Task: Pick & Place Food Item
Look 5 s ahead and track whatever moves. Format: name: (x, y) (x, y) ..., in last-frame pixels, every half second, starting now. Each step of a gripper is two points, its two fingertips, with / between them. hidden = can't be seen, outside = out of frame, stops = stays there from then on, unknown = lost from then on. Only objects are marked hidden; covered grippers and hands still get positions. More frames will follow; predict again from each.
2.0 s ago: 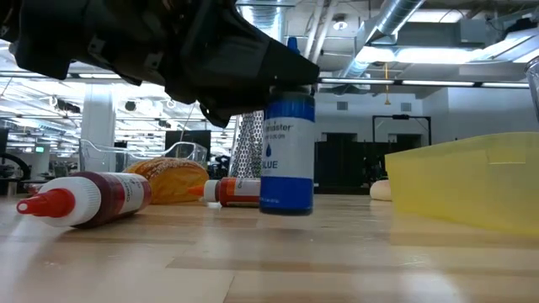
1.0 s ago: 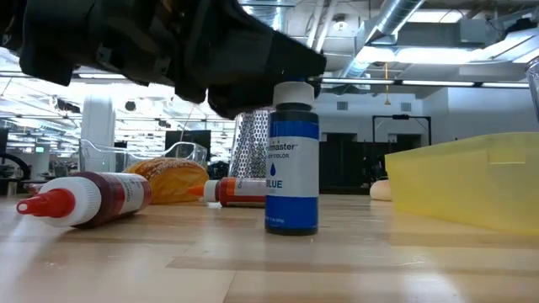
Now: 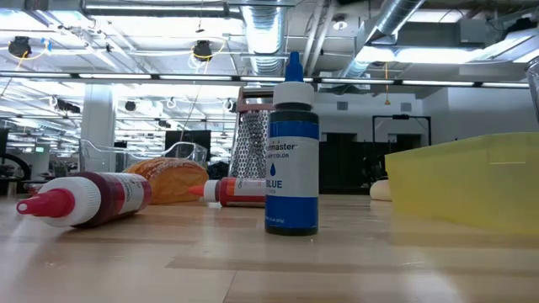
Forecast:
blue food coloring bottle: (292, 153) (292, 153) (292, 153) (292, 153) (299, 114) (371, 4) hidden hidden hidden hidden hidden
robot's left gripper: outside (164, 5)/outside outside outside outside outside outside outside outside outside outside
robot's right gripper: outside/(336, 0) (296, 64)/(299, 85) (282, 79)/(286, 105) (277, 102)/(281, 120) (270, 94)/(271, 102) outside outside outside outside outside outside

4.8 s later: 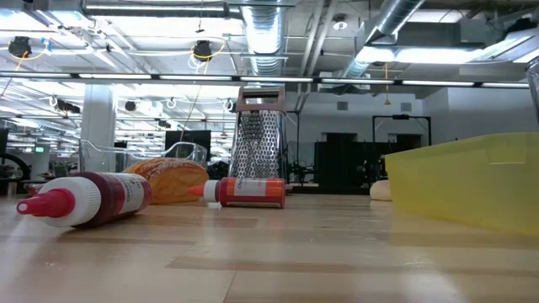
robot's left gripper: outside outside outside outside outside outside outside outside (199, 35)/(188, 26) (196, 43)/(185, 40) (190, 32)/(181, 26)
robot's right gripper: outside outside outside outside outside outside outside outside outside (251, 67)/(252, 72) (195, 141)/(203, 141)

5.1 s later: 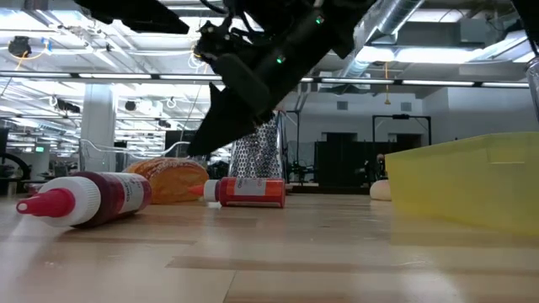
orange food coloring bottle: (241, 192) (241, 192) (244, 192) (260, 193) (291, 195) (291, 195) (298, 195) (310, 195) (317, 195) (297, 177) (256, 187)
robot's left gripper: (189, 29)/(180, 22) (188, 24)/(179, 16) (189, 23)/(179, 16) (186, 20)/(175, 11) (185, 17)/(174, 7) stops
robot's right gripper: (193, 151)/(202, 151) (195, 168)/(206, 166) (219, 190)/(227, 187) (254, 210)/(258, 205) (268, 176)/(270, 170) (240, 162)/(245, 159) (226, 170)/(232, 168) (239, 205)/(243, 197) (251, 208)/(252, 204) (230, 179)/(230, 179) (243, 29)/(243, 29)

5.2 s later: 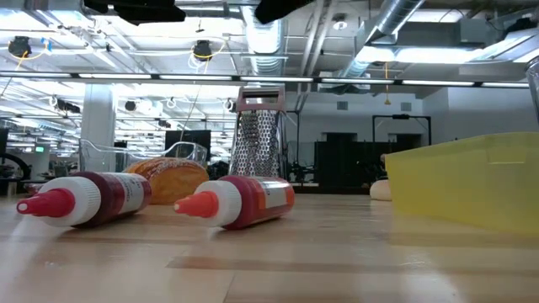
orange food coloring bottle: (240, 202) (240, 202) (240, 202) (240, 202) (237, 199) (229, 181) (248, 113) (284, 25) hidden hidden hidden
robot's left gripper: (186, 15)/(175, 5) (186, 15)/(175, 5) (186, 16)/(175, 5) (185, 19)/(174, 9) (184, 20)/(174, 10) (184, 20)/(174, 10) (184, 20)/(173, 11) (185, 21)/(176, 12) (186, 16)/(178, 5) (189, 7)/outside (192, 2)/outside
robot's right gripper: (261, 20)/(261, 20) (261, 125)/(239, 120) (206, 99)/(175, 88) (196, 219)/(158, 185) (224, 225)/(194, 202) (219, 219)/(202, 206) (173, 133)/(163, 121) outside outside outside outside

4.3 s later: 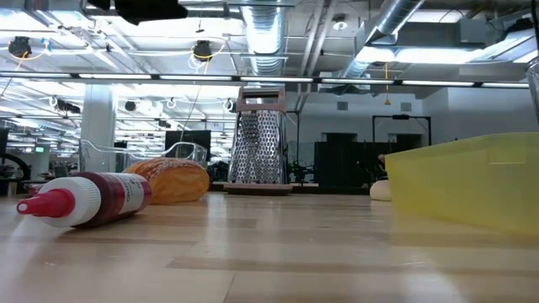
orange food coloring bottle: hidden hidden hidden hidden hidden (413, 40) (365, 25) (305, 6) (309, 37) (268, 93) (291, 120)
robot's left gripper: (188, 11)/outside (191, 1)/outside (195, 5)/outside (195, 7)/outside (195, 7)/outside (201, 12)/outside (205, 14)/(199, 1) (204, 9)/outside (203, 24)/(193, 8) (207, 46)/(197, 33) (212, 35)/(202, 19)
robot's right gripper: outside outside outside outside outside (404, 13)/(409, 14) (358, 30)/(364, 27) outside outside (260, 47)/(255, 55) (275, 71)/(268, 79)

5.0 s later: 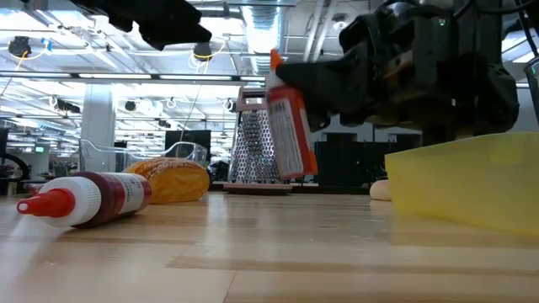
orange food coloring bottle: (291, 120) (292, 134) (294, 147) (296, 158) (296, 158) (296, 158) (297, 159) (300, 159) (275, 161) stops
robot's left gripper: (212, 35)/(202, 19) (215, 47)/(204, 31) (226, 53)/(216, 37) (248, 78)/(242, 66) (258, 92)/(257, 89) (257, 86)/(256, 83) (275, 101)/(274, 99) (280, 96)/(280, 94) (281, 94)/(281, 93) (275, 63)/(273, 57) outside
robot's right gripper: (275, 71)/(268, 79) (273, 91)/(267, 98) (274, 118)/(268, 123) (273, 122)/(268, 128) (273, 124)/(267, 129) (272, 126)/(267, 131) (273, 126)/(267, 131) (273, 122)/(266, 131) (267, 108)/(261, 122) (267, 87)/(261, 103) (275, 66)/(268, 86)

